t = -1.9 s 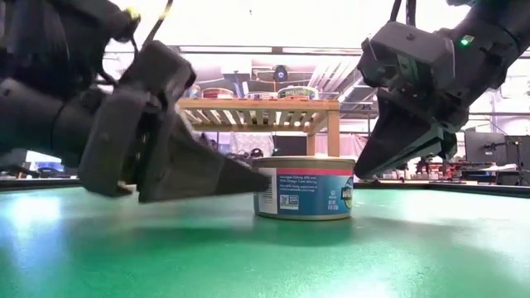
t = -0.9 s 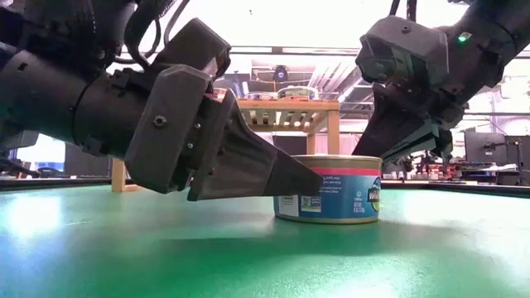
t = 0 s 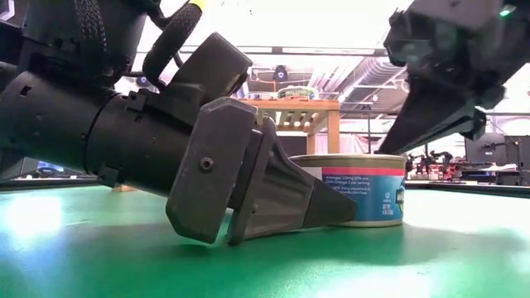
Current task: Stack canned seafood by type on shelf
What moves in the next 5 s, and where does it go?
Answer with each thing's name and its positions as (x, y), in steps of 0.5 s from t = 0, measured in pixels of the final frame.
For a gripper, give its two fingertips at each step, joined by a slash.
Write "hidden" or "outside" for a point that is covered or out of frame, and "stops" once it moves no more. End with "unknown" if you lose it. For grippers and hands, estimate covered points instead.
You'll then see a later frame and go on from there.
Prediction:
blue tuna can with pink stripe: (345, 190) (340, 191) (339, 175) (278, 142) (198, 15) (169, 18) (157, 29) (167, 44) (172, 61) (175, 79) (177, 89)
robot's left gripper: (306, 201)/(349, 217) (316, 210)/(357, 226) (322, 193)/(363, 204) (262, 167)/(303, 173) (186, 26)/(225, 9) (153, 36)/(185, 30) (142, 34)/(174, 27) (169, 41)/(191, 20) (154, 89)/(179, 83) (155, 99)/(180, 95) (162, 108)/(184, 100)
robot's right gripper: (381, 155)/(381, 155) (362, 193)/(362, 193) (342, 205)/(342, 205) (385, 201)/(385, 201) (393, 190)/(393, 190) (392, 186)/(392, 186) (391, 184)/(391, 184) stops

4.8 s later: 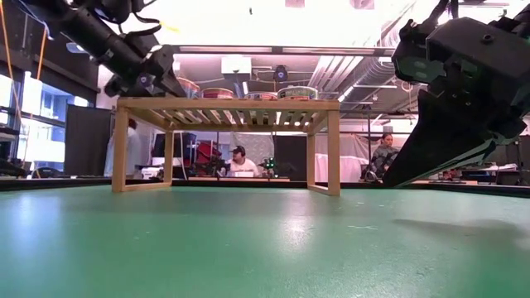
robot's left gripper: (161, 106)/(183, 99) (159, 108)/(181, 101) (162, 107)/(184, 99) (159, 109)/(183, 101) (156, 106)/(180, 100) (158, 101)/(182, 97) (146, 89)/(170, 81) (148, 65)/(169, 54) (146, 96)/(169, 96) (152, 91)/(173, 92) (148, 91)/(168, 94)
robot's right gripper: (387, 184)/(387, 184) (387, 184)/(387, 184) (387, 184)/(387, 184) (387, 184)/(387, 184) (387, 184)/(387, 184) (285, 86)/(285, 86) (289, 88)/(289, 88) (374, 97)/(374, 97) (401, 92)/(401, 92) stops

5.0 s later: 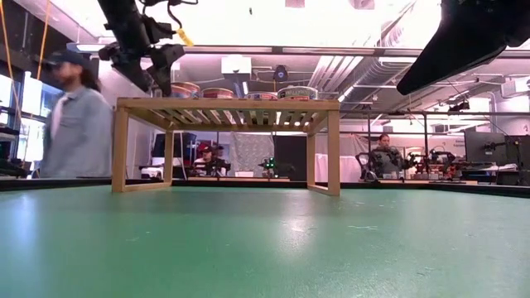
robot's left gripper: (148, 91)/(168, 94) (150, 88)/(170, 91) (158, 60)/(164, 57) outside outside (149, 5)/(149, 5) (132, 7)/(132, 7) (133, 38)/(133, 38) (134, 47)/(134, 47) (134, 59)/(134, 59) (135, 79)/(135, 79)
robot's right gripper: (400, 91)/(400, 91) (404, 90)/(404, 90) (472, 81)/(472, 81) outside (426, 6)/(426, 6) outside (465, 3)/(465, 3) outside outside (443, 34)/(443, 34) (428, 71)/(428, 71)

